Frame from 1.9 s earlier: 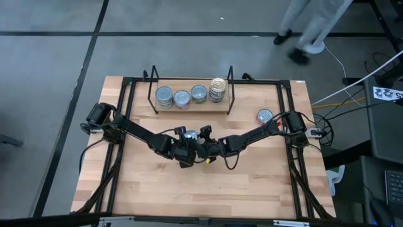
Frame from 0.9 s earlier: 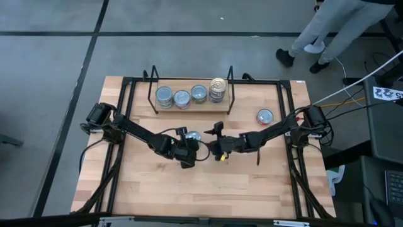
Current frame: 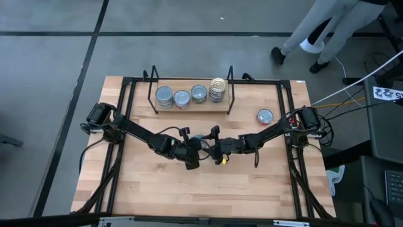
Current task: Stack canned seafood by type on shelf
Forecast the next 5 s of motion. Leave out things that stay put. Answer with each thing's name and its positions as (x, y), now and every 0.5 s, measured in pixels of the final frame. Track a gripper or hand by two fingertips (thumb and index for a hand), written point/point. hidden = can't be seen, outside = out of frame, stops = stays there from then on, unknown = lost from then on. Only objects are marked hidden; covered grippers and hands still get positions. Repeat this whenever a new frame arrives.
silver can with pale label: (200, 142) (202, 143) (202, 144) (202, 143) (202, 143) (201, 142) (198, 138) (186, 119) (174, 100) (168, 93) (164, 89)
robot's left gripper: (200, 145)/(200, 145) (201, 146)/(201, 146) (201, 145)/(202, 148) (200, 141)/(202, 152) (200, 140)/(200, 151) (199, 141)/(199, 147) (199, 141)/(199, 147) (193, 131)/(194, 136) (175, 102)/(176, 107) (166, 91)/(167, 96) (164, 88)/(166, 94)
robot's right gripper: (203, 149)/(201, 138) (202, 148)/(201, 141) (202, 147)/(201, 142) (202, 147)/(201, 142) (201, 147)/(200, 141) (201, 146)/(200, 141) (201, 146)/(200, 138) (205, 133)/(207, 123) (212, 129)/(214, 118) stops

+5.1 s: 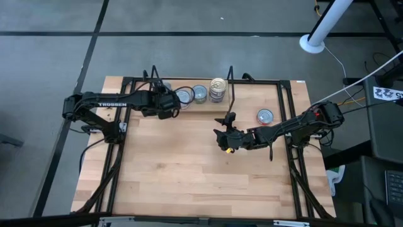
robot's left gripper: (165, 90)/(166, 96) (165, 91)/(167, 97) (165, 90)/(167, 98) (164, 89)/(166, 98) (162, 93)/(166, 102) (162, 94)/(166, 102) (161, 93)/(166, 101) (168, 94)/(172, 102) (179, 102)/(184, 111) (181, 106)/(185, 115) (180, 108)/(185, 117)
robot's right gripper: (214, 129)/(215, 119) (214, 129)/(215, 119) (214, 129)/(215, 119) (214, 129)/(215, 119) (214, 129)/(215, 119) (214, 129)/(215, 119) (216, 130)/(216, 120) (225, 128)/(226, 118) (244, 127)/(248, 117) (252, 121)/(258, 113) (255, 122)/(260, 114)

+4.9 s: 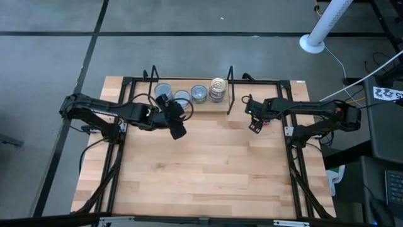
red-labelled can: (264, 117) (264, 117) (264, 117) (260, 127) (255, 136) (252, 141) (252, 141) (247, 142) (237, 145) (231, 145) (227, 144)
robot's left gripper: (180, 107)/(185, 116) (180, 109)/(185, 118) (180, 109)/(185, 118) (180, 109)/(185, 118) (182, 109)/(187, 118) (206, 121)/(210, 131) (227, 136)/(229, 146) (227, 138)/(229, 147) (229, 141)/(230, 151) (230, 147)/(228, 156) (226, 150)/(223, 158)
robot's right gripper: (256, 122)/(262, 114) (254, 124)/(259, 116) (252, 128)/(258, 120) (244, 136)/(249, 128) (242, 151)/(245, 141) (250, 159)/(250, 148) (250, 154)/(251, 147) (245, 148)/(245, 148) (237, 154)/(237, 154) (233, 155)/(232, 155) (227, 150)/(227, 150)

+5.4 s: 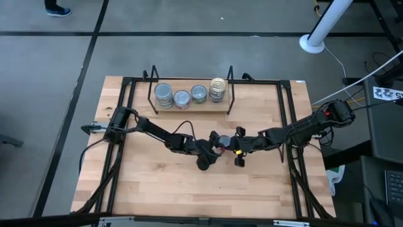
red-labelled can: (223, 143) (222, 144) (221, 146) (214, 136) (206, 123) (199, 110) (187, 102) (183, 98) stops
robot's left gripper: (225, 148)/(221, 155) (224, 145)/(220, 153) (223, 145)/(219, 151) (221, 146)/(219, 150) (214, 134)/(213, 137) (202, 113)/(203, 116) (184, 102)/(185, 107) (181, 98)/(182, 103) (182, 97)/(183, 102) (183, 96)/(184, 103) (181, 93)/(183, 101)
robot's right gripper: (226, 149)/(226, 149) (225, 149)/(225, 149) (222, 151)/(222, 151) (222, 153)/(222, 148) (232, 144)/(232, 136) (238, 138)/(240, 130) (241, 135)/(243, 126) stops

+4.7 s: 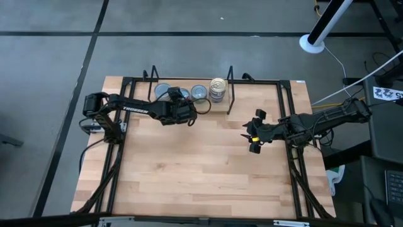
red-labelled can: (182, 96) (182, 97) (183, 97) (183, 96) (182, 93) (181, 92) (180, 89) (179, 87) stops
robot's left gripper: (181, 94)/(184, 102) (181, 94)/(184, 102) (185, 95)/(187, 103) (187, 96)/(189, 104) (185, 93)/(187, 101) (187, 91)/(190, 100) (186, 87)/(189, 96) (183, 84)/(186, 92) (183, 81)/(187, 89) (171, 84)/(174, 89) (160, 107)/(160, 107)
robot's right gripper: (241, 135)/(243, 127) (241, 135)/(243, 127) (241, 135)/(243, 127) (241, 135)/(243, 127) (241, 135)/(243, 127) (241, 135)/(243, 127) (241, 135)/(243, 127) (241, 135)/(243, 127) (243, 133)/(244, 125) (253, 127)/(255, 119) (255, 128)/(256, 123)

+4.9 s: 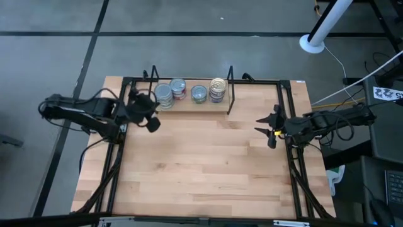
human hand: outside outside outside outside outside outside outside outside (372, 218)/(389, 213) (374, 215)/(382, 208) (375, 216)/(382, 209)
robot's left gripper: (160, 102)/(160, 102) (157, 112)/(157, 112) (160, 119)/(160, 119) (158, 117)/(158, 117) (157, 112)/(157, 112) stops
robot's right gripper: (255, 129)/(256, 121) (259, 124)/(259, 124) (260, 122)/(260, 122) (255, 131)/(255, 131) (251, 130)/(251, 130) (251, 119)/(251, 119) stops

